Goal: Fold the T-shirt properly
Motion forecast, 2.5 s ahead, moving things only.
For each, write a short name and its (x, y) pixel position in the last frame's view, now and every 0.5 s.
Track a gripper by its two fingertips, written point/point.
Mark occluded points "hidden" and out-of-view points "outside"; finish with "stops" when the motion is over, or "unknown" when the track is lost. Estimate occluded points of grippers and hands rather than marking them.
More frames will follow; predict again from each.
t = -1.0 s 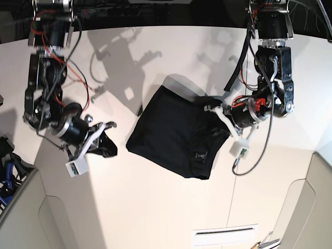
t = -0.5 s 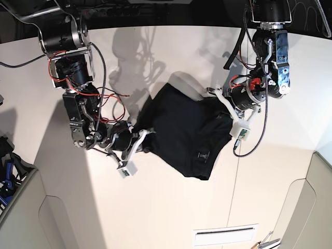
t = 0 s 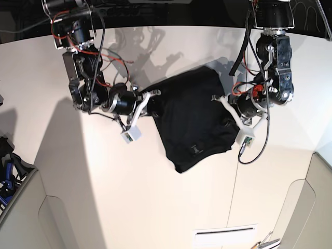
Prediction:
black T-shirt: (191, 117) (194, 108) stops
robot's left gripper: (215, 123)/(214, 122) (222, 130)/(221, 130) (263, 76)/(262, 76) (269, 4)/(269, 4) outside outside
robot's right gripper: (158, 112)/(158, 112) (153, 98)/(153, 98) (109, 77)/(109, 77) (100, 5)/(100, 5) outside outside

